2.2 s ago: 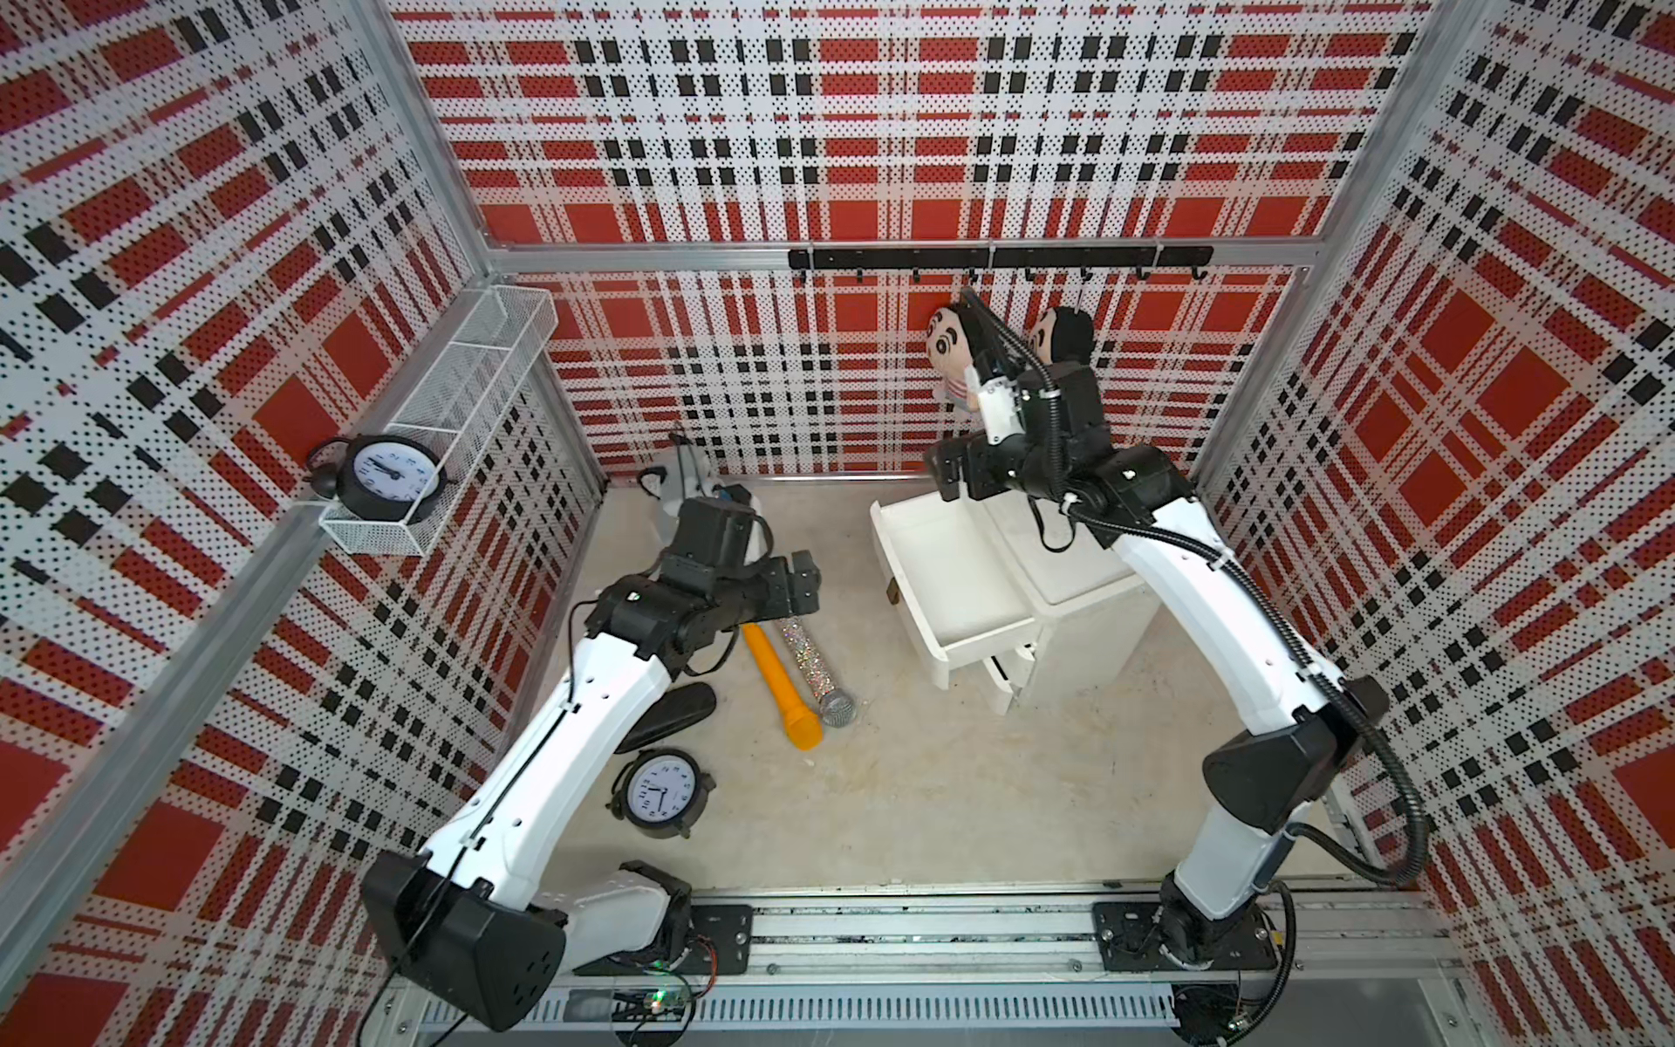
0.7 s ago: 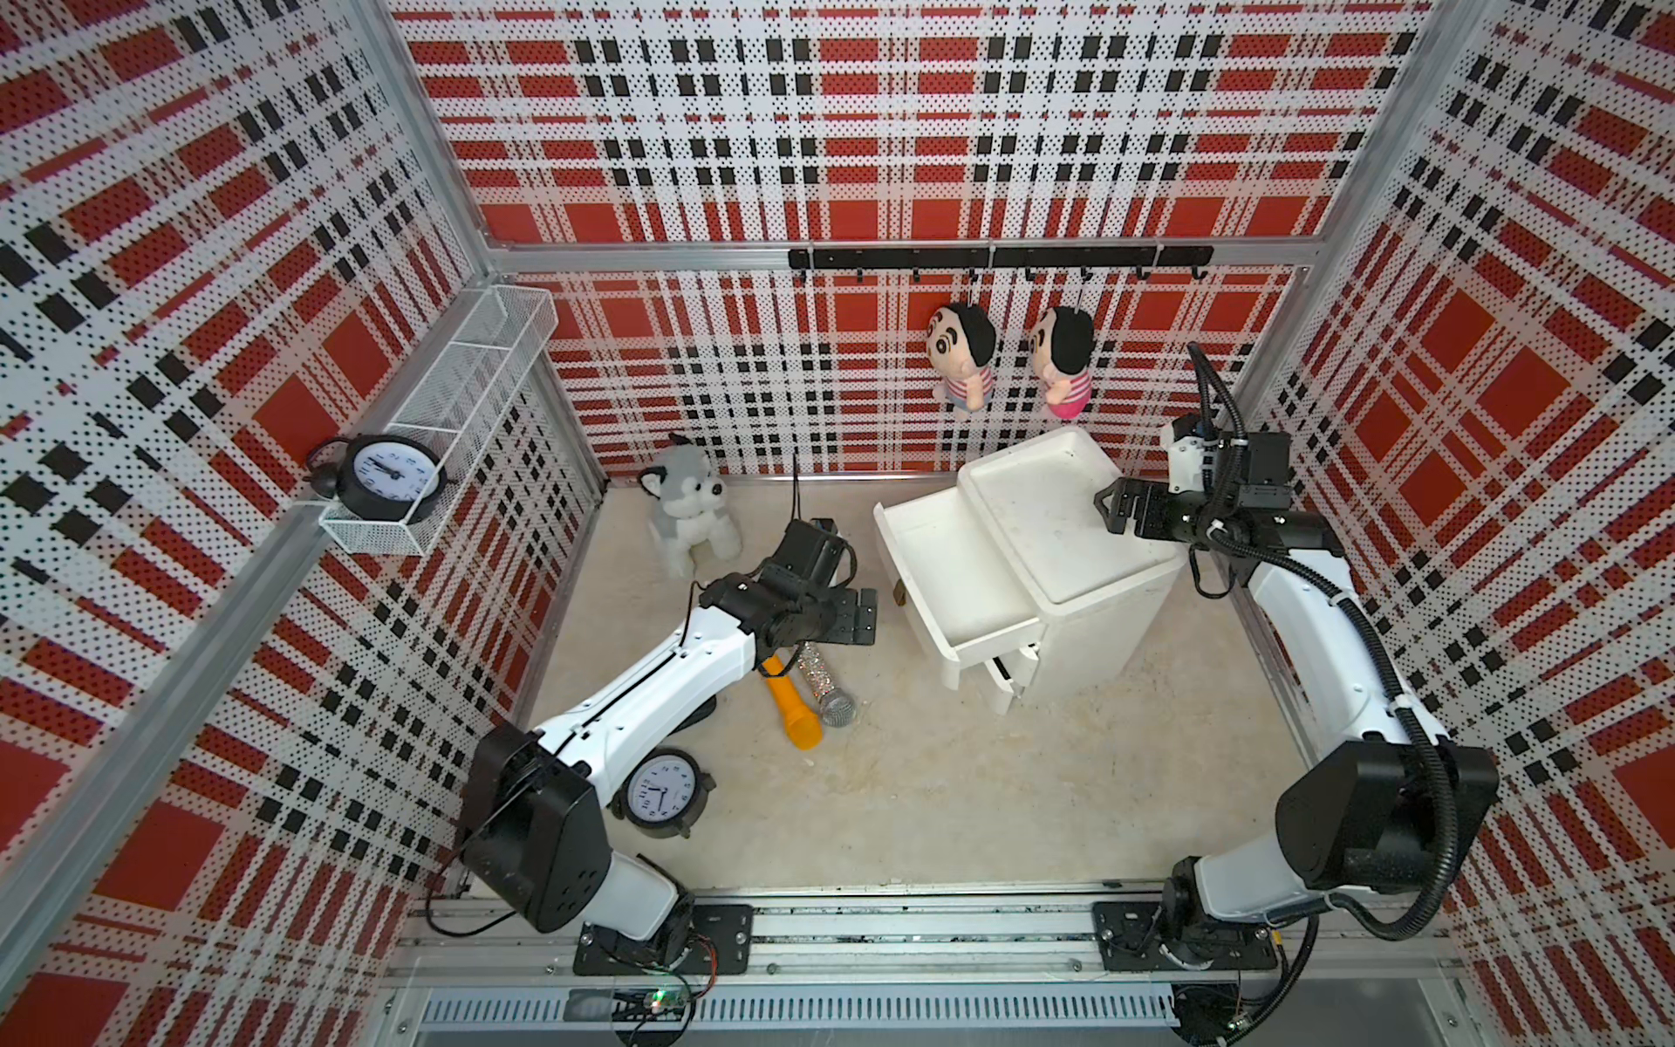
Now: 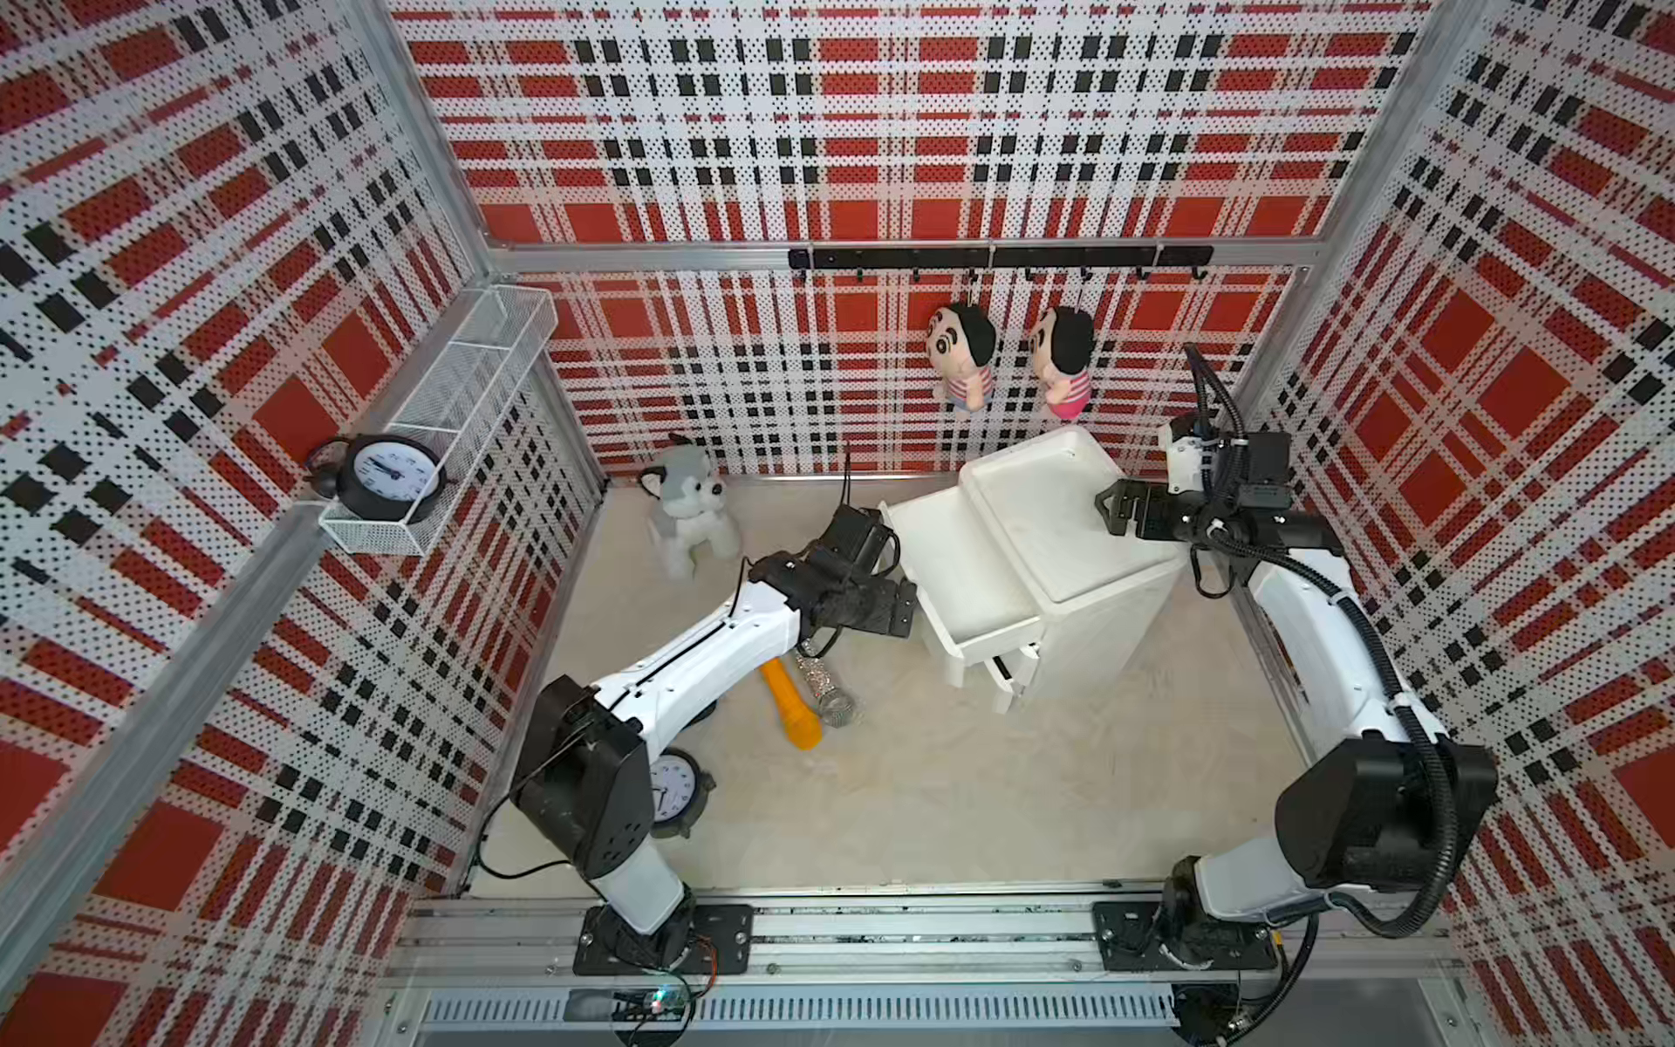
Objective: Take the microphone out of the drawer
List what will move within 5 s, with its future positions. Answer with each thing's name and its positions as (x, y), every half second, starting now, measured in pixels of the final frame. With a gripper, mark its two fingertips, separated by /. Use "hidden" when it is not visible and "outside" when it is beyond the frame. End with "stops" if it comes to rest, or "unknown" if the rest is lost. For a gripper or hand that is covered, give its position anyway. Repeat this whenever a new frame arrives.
white drawer with brown handle: (966, 576) (1005, 564) (1036, 552) (1055, 546) stops
robot's left gripper: (848, 601)/(912, 611) (889, 572)/(952, 583) (921, 556)/(983, 567) (936, 554)/(996, 563) (883, 591)/(939, 591) (914, 605)/(966, 618) (920, 604)/(972, 632) (913, 584)/(959, 612) (932, 578)/(971, 606) (952, 580)/(980, 604) (962, 586)/(982, 606)

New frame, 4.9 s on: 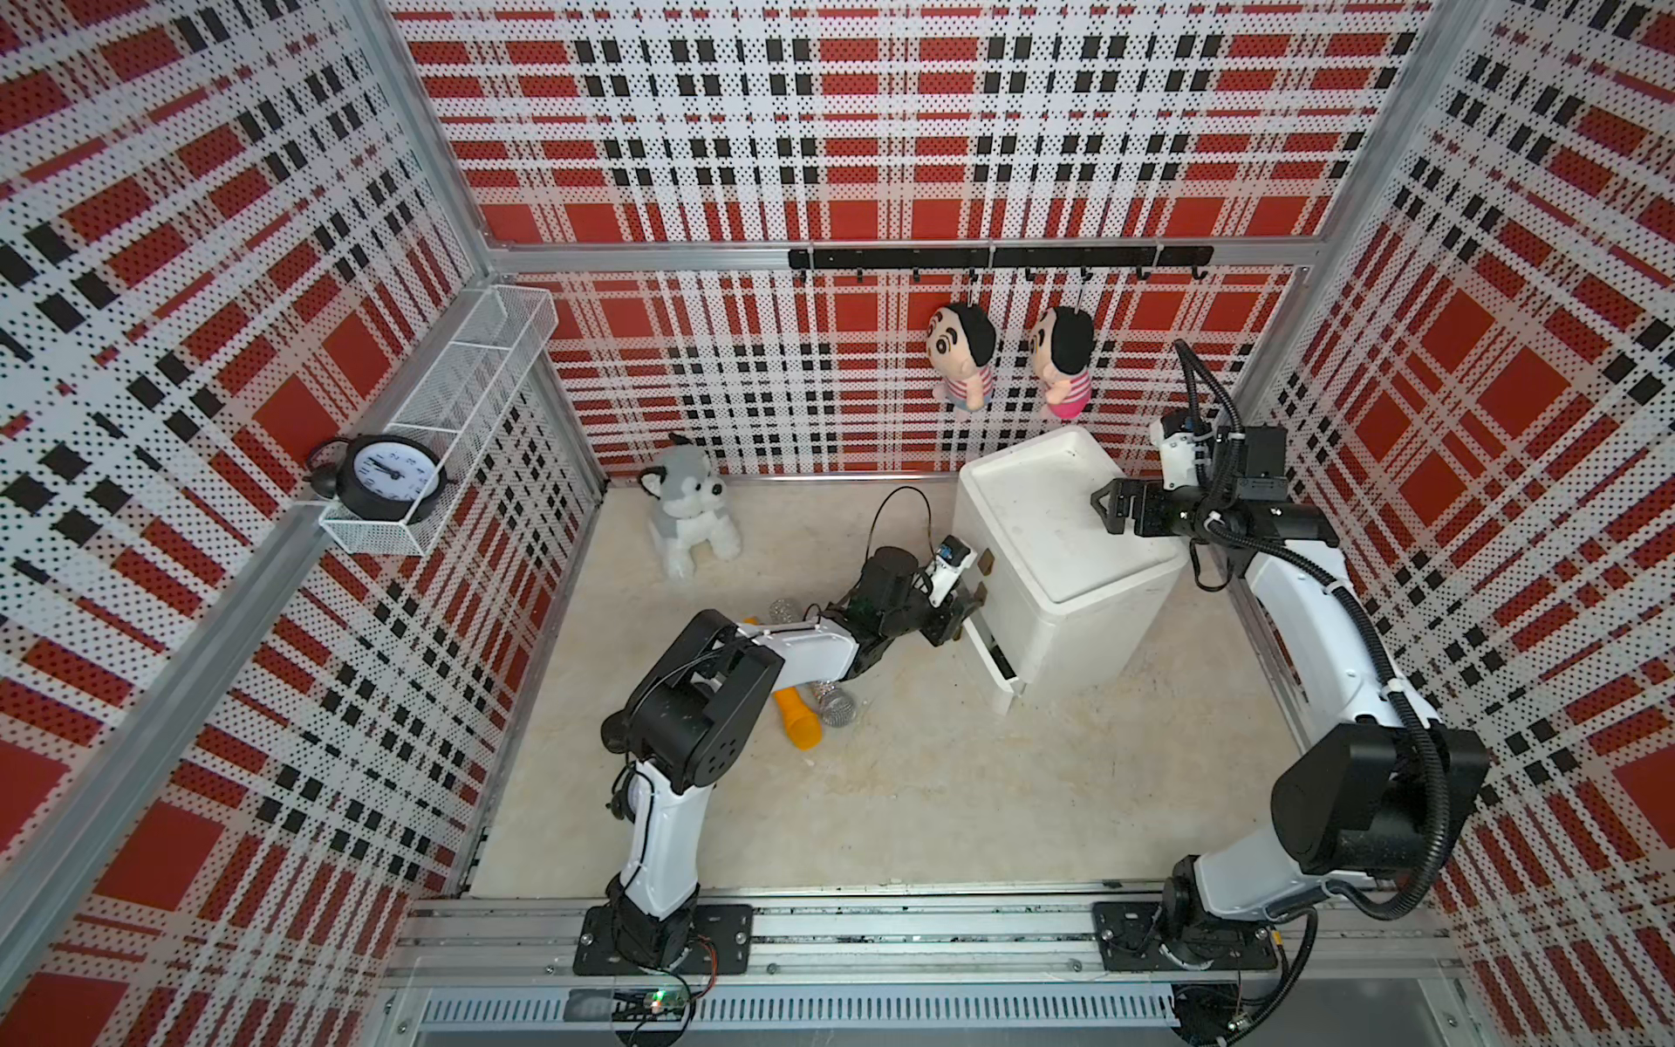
white drawer with brown handle: (1050, 581) (1050, 581) (1050, 581) (1046, 582) (1033, 583) (1006, 593) (989, 599) stops
robot's left gripper: (962, 586)/(982, 605) (970, 593)/(989, 614) (974, 593)/(987, 607) (981, 599)/(984, 602) (966, 596)/(967, 597) (934, 600)/(935, 601) (905, 590)/(907, 591) (887, 571)/(925, 582) (920, 551)/(977, 554) (898, 576)/(957, 576) (871, 566)/(932, 570)

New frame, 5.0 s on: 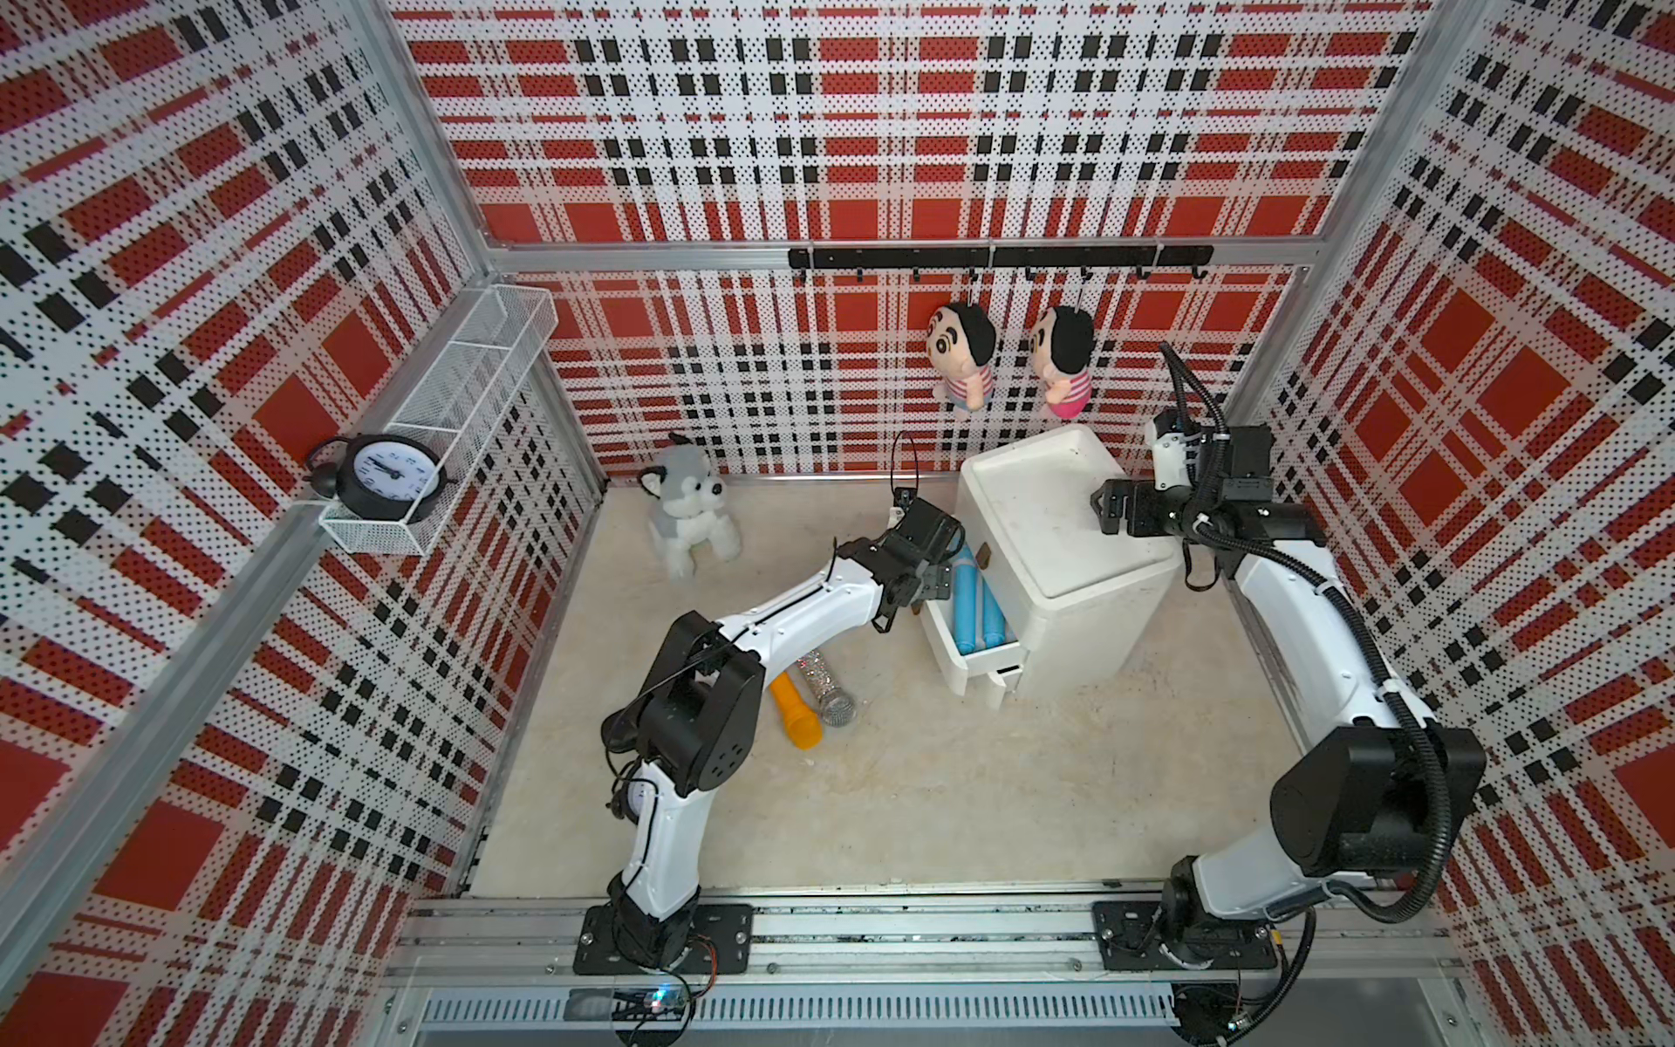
white drawer with brown handle: (984, 605) (960, 610) (960, 610) (960, 610) (960, 610) (960, 610) (960, 610) (960, 610) (954, 611) (943, 614) (934, 615)
blue microphone: (963, 594) (942, 597) (942, 597) (942, 597) (942, 597) (942, 597) (942, 597) (942, 597) (936, 598) (926, 599) (919, 595)
blue microphone: (989, 592) (968, 594) (968, 594) (968, 594) (970, 594) (974, 594) (974, 594) (974, 594) (965, 595) (951, 598) (941, 599)
robot's left gripper: (869, 566)/(930, 570) (843, 565)/(903, 574) (859, 549)/(921, 562) (922, 558)/(957, 565) (934, 580)/(964, 584) (933, 579)/(959, 582) (933, 585)/(957, 586) (934, 584)/(957, 585) (931, 582)/(953, 582) (910, 585)/(932, 581) (907, 584)/(926, 575)

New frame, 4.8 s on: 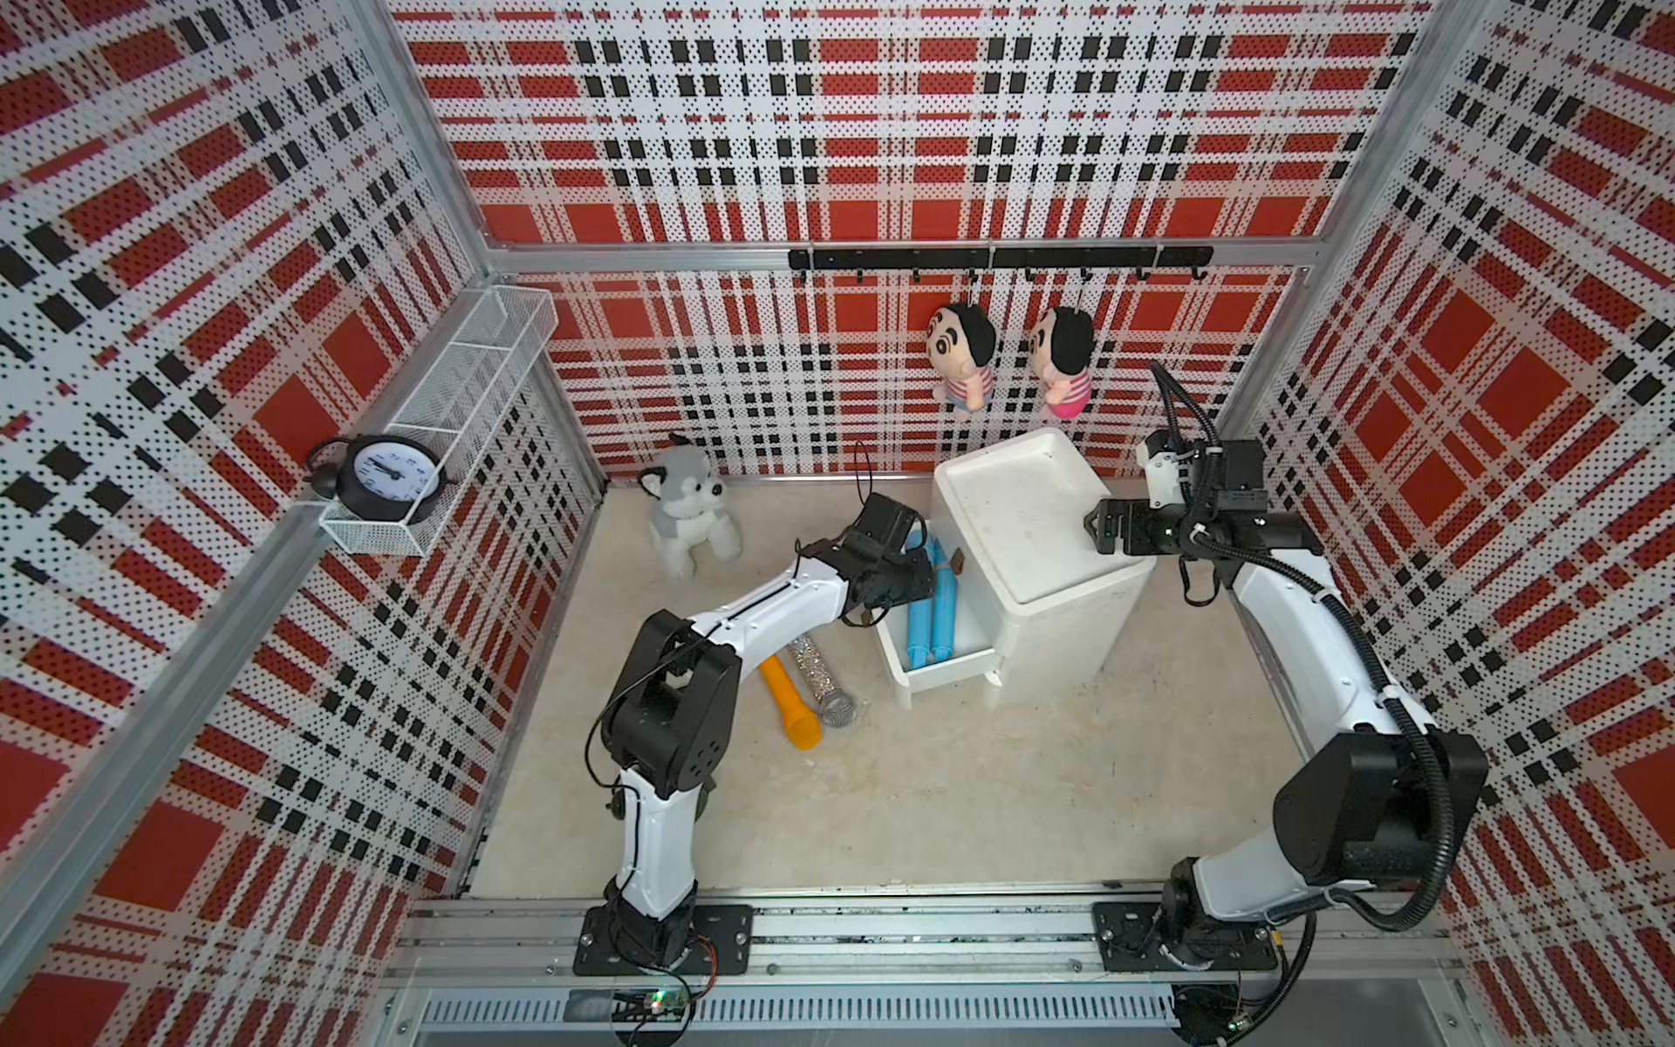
blue microphone: (921, 599) (916, 589) (894, 569) (859, 569) (796, 611) (748, 657) (755, 700) (759, 711) stops
robot's left gripper: (911, 584)/(932, 578) (909, 575)/(926, 563) (904, 545)/(920, 533) (855, 539)/(872, 527) (758, 572)/(776, 559) (732, 641)/(752, 628) (741, 680)/(763, 670) (739, 695)/(759, 684) (738, 689)/(758, 677) (733, 693)/(760, 675) (723, 666)/(767, 637)
robot's right gripper: (1088, 521)/(1152, 520) (1087, 523)/(1152, 521) (1079, 511)/(1129, 505) (1075, 504)/(1119, 499) (1086, 510)/(1103, 508) (1093, 511)/(1105, 509) (1105, 519)/(1118, 517) (1129, 527)/(1142, 523) stops

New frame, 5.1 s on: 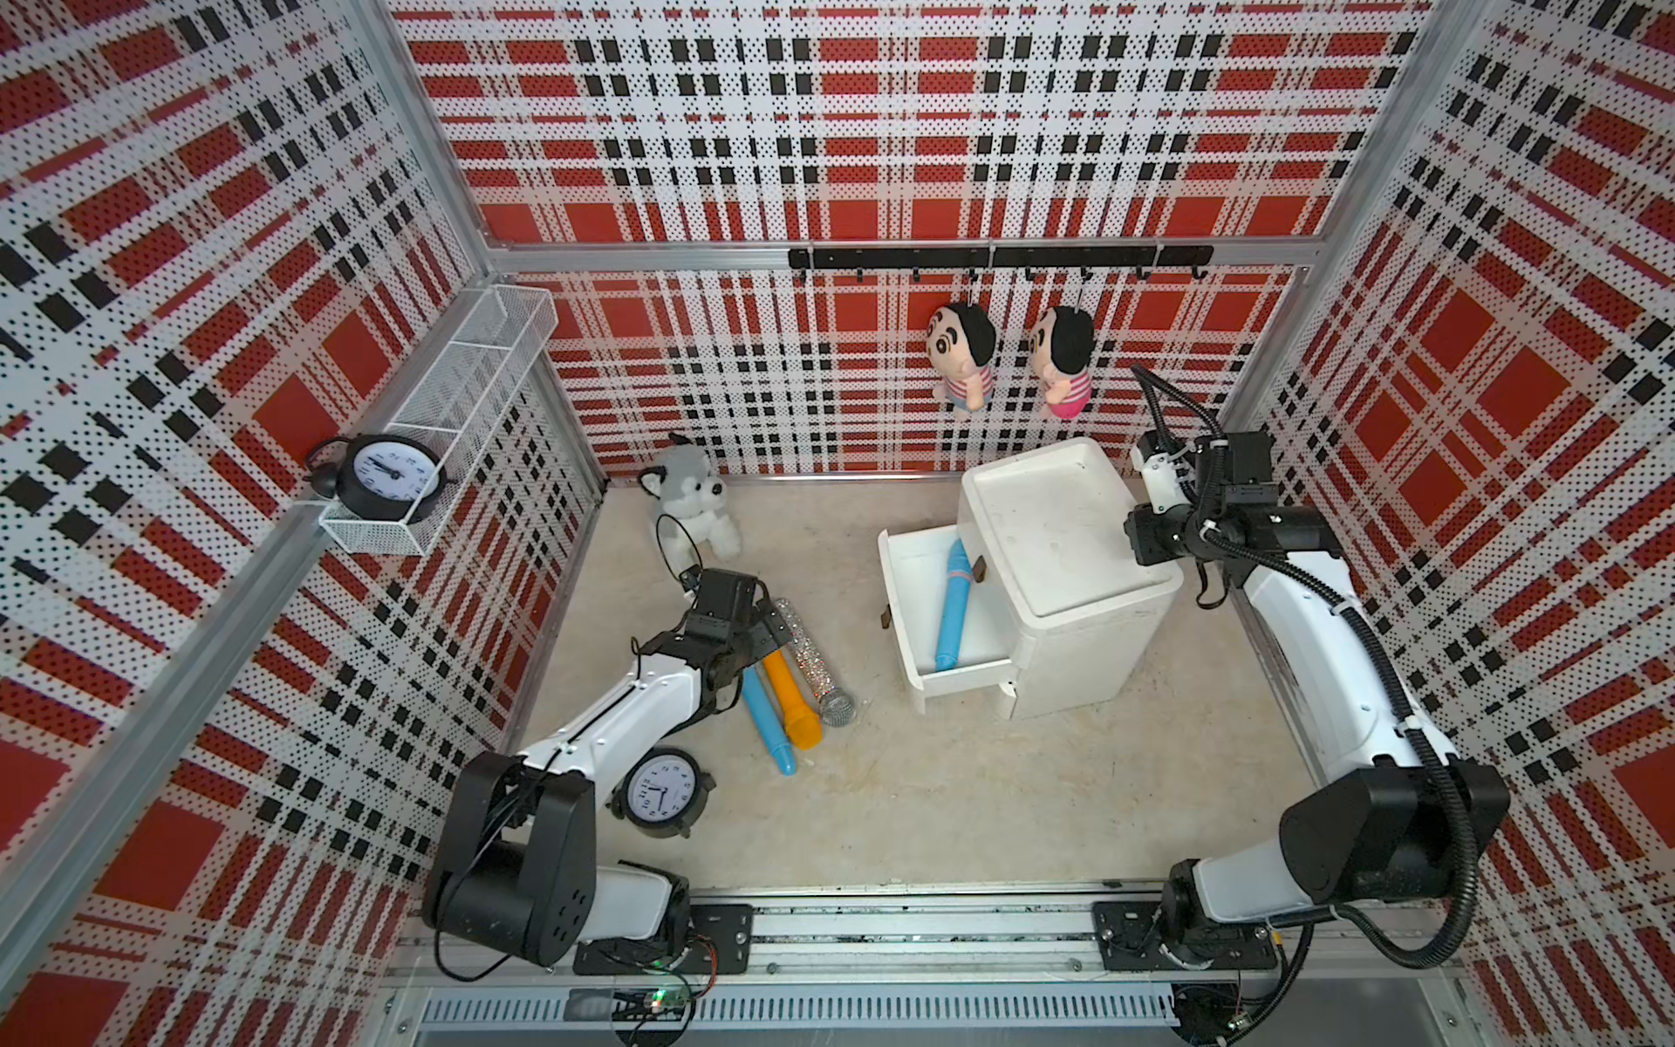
blue microphone: (955, 605) (955, 605) (955, 605) (955, 605) (955, 605) (950, 607) (947, 610) (943, 611) (932, 612) (922, 605) (917, 597)
robot's left gripper: (719, 655)/(774, 622) (794, 578)/(856, 568) (905, 572)/(969, 585) (930, 598)/(982, 616) (933, 607)/(976, 623) (935, 606)/(966, 618) (940, 615)/(962, 622) (944, 617)/(965, 620) (931, 612)/(950, 608) (928, 616)/(944, 607) (917, 609)/(933, 601)

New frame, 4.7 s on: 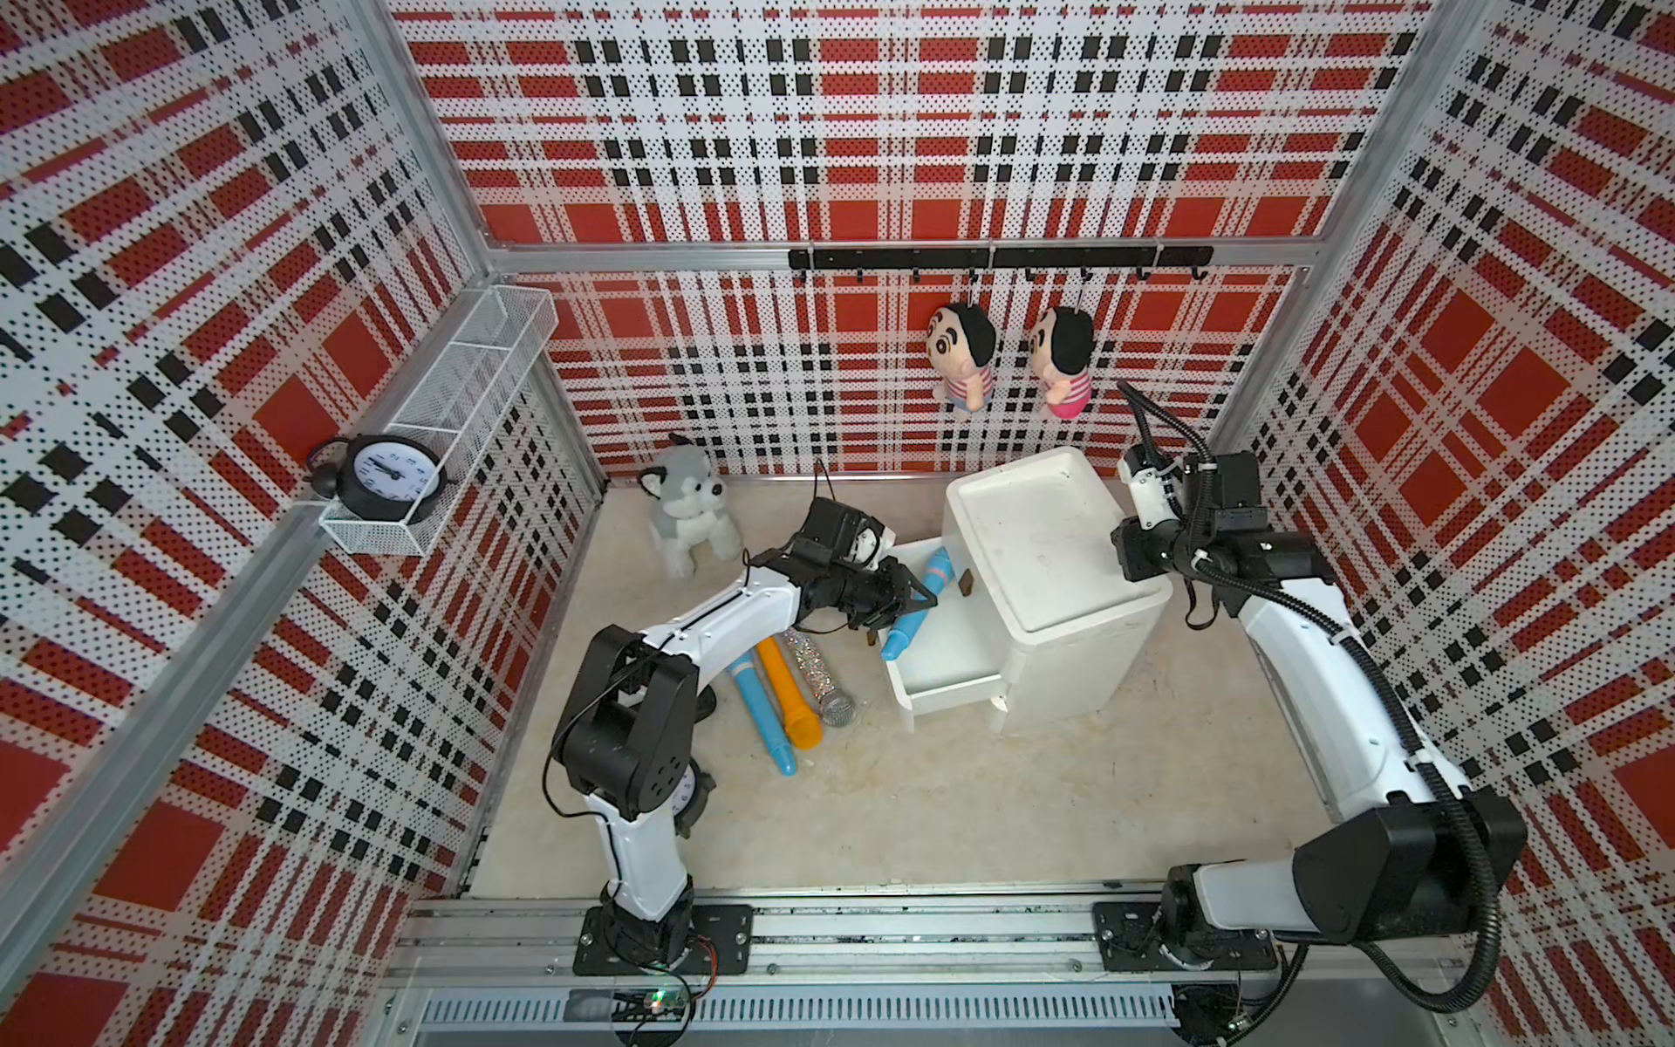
blue microphone: (919, 602) (916, 594) (881, 586) (845, 578) (869, 618) (863, 635) (856, 645) (851, 657) stops
robot's left gripper: (921, 612)/(936, 602) (916, 602)/(932, 595) (869, 545)/(886, 536) (842, 584)/(861, 574) (865, 622)/(883, 612) (857, 645)/(875, 634) (847, 653)/(865, 642) (842, 658)/(860, 647) (831, 668)/(849, 657) stops

